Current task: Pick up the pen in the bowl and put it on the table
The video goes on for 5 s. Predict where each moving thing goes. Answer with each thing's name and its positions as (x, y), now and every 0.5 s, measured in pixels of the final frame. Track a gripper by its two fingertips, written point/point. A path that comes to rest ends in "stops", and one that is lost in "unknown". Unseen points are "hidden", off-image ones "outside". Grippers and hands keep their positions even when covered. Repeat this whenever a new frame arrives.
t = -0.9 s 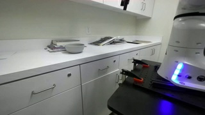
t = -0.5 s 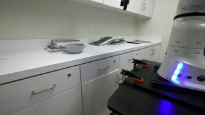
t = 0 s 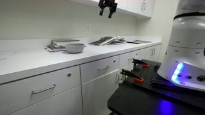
black pen: hidden hidden hidden hidden hidden hidden hidden hidden (70, 42) (82, 37) (89, 42)
gripper: (109, 18)/(101, 15) (95, 27)/(85, 25) (90, 34)/(79, 32) (85, 40)/(77, 39) (78, 43)/(73, 42) (76, 46)/(73, 45) (76, 49)/(73, 48) (75, 52)/(74, 51) (71, 46)/(70, 46) (80, 39)/(79, 38) (96, 42)/(95, 42)

